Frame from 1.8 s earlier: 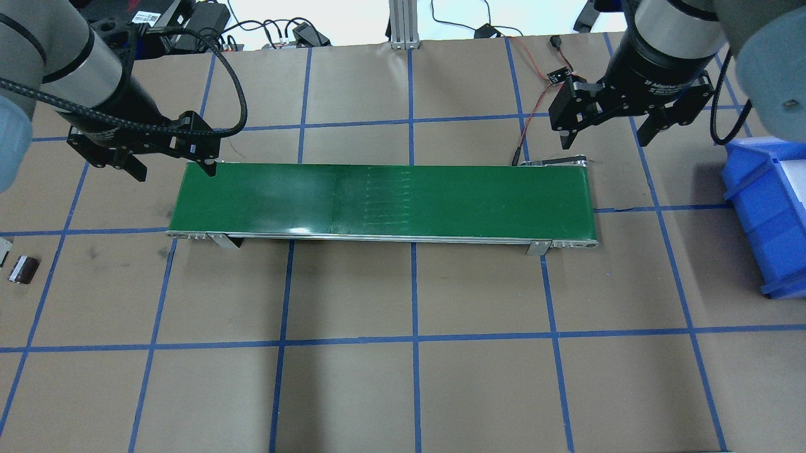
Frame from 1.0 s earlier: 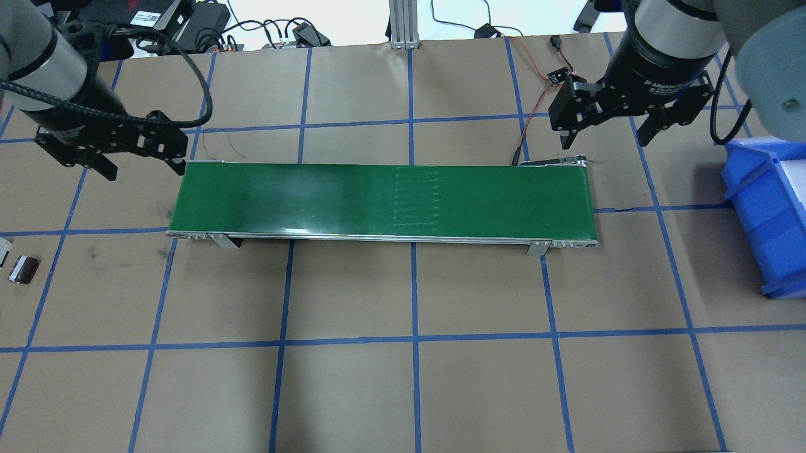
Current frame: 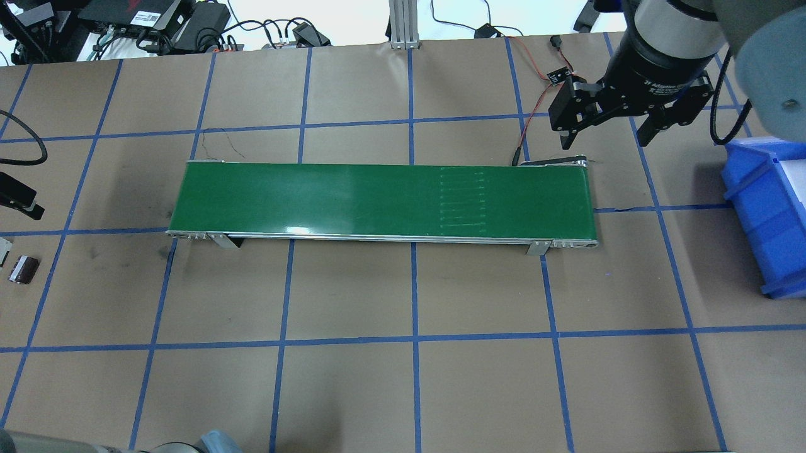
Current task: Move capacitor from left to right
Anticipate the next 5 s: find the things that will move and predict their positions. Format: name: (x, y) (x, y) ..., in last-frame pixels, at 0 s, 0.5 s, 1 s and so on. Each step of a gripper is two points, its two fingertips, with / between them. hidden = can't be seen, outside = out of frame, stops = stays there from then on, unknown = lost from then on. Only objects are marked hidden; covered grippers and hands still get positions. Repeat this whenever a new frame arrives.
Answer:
small dark cylindrical capacitor: (24, 269) (24, 269) (24, 269) (24, 269) (24, 269) (19, 265) (14, 260) (16, 240) (102, 196) (147, 185) (176, 181)
robot's left gripper: outside/(39, 216) outside/(38, 238) (7, 247)/(47, 252) (7, 261)/(47, 266) (5, 268)/(45, 274) (8, 270)/(45, 276) (16, 271)/(30, 273) (15, 241)/(31, 243) (95, 199)/(113, 198) (145, 186)/(163, 184) (173, 183)/(190, 179)

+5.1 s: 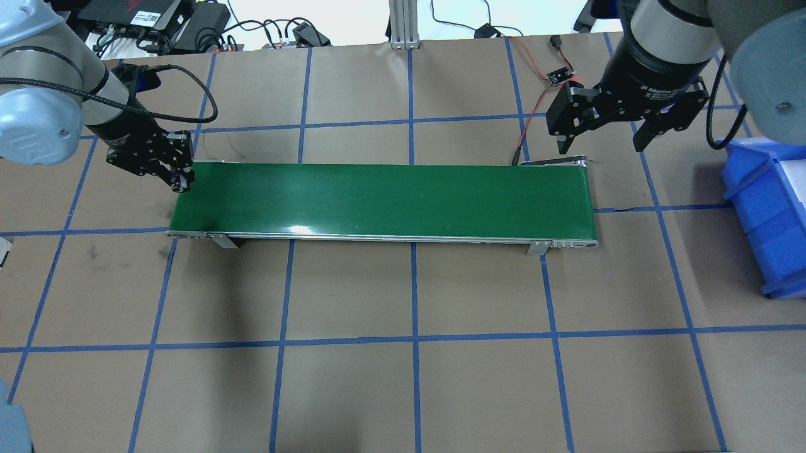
small dark cylindrical capacitor: (181, 180) (193, 184) (199, 187) (214, 189) (238, 189) (261, 189) (283, 189) (305, 190) (327, 190) (351, 190) (373, 190)
robot's left gripper: (176, 183)/(192, 180) (189, 187)/(204, 185) (193, 191)/(208, 190) (180, 185)/(218, 182) (159, 179)/(211, 176) (145, 180)/(199, 176) (146, 181)/(200, 177) (143, 181)/(197, 177) (144, 193)/(198, 189) stops
robot's right gripper: (564, 148)/(634, 146) (562, 152)/(632, 150) (563, 153)/(633, 151) (561, 150)/(630, 149) (561, 150)/(630, 149) (561, 145)/(630, 144) (550, 152)/(613, 151) (538, 152)/(595, 152) (533, 152)/(588, 151) (531, 161)/(583, 158) (530, 168)/(581, 165)

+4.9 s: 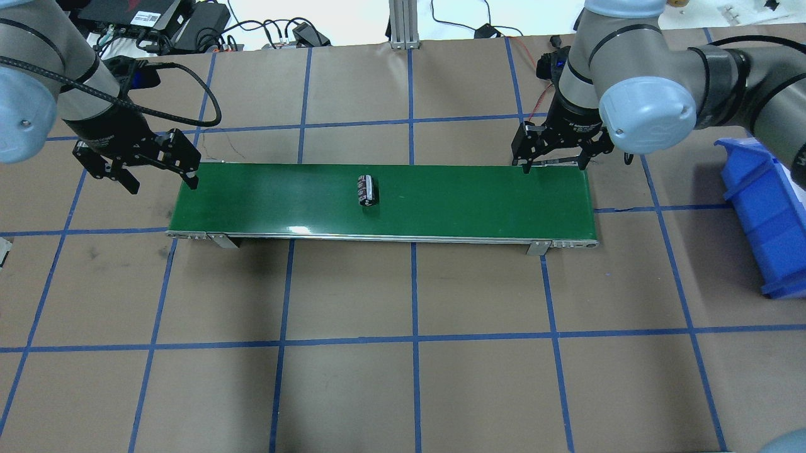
small dark cylindrical capacitor: (368, 190) (388, 190) (412, 191) (435, 191) (456, 191) (479, 192) (502, 190) (526, 181) (549, 171) (651, 140) hidden
robot's left gripper: (139, 190)/(194, 186) (134, 193)/(188, 189) (129, 193)/(182, 190) (130, 193)/(183, 191) (133, 194)/(186, 191) (135, 194)/(187, 191) (134, 189)/(186, 187) (135, 183)/(186, 181) (135, 183)/(187, 180) (137, 184)/(188, 181) (122, 184)/(176, 184)
robot's right gripper: (530, 168)/(581, 164) (530, 169)/(581, 166) (526, 168)/(576, 166) (518, 177)/(568, 177) (507, 176)/(557, 178) (497, 182)/(546, 184) (494, 191)/(540, 193) (505, 199)/(537, 199) (539, 175)/(557, 174) (637, 143)/(657, 140) (782, 160)/(804, 155)

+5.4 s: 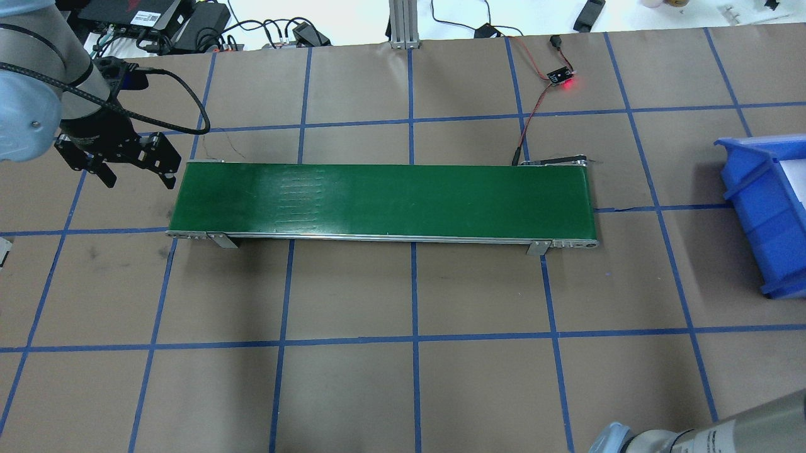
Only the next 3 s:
robot's left gripper: (116, 184)/(170, 186) (120, 184)/(174, 185) (123, 184)/(176, 185) (122, 184)/(176, 184) (123, 184)/(176, 184) (118, 179)/(173, 180) (151, 173)/(204, 176)
robot's right gripper: outside (804, 195)/outside outside outside (704, 127)/(768, 114) (566, 134)/(630, 126) (552, 136)/(617, 129)

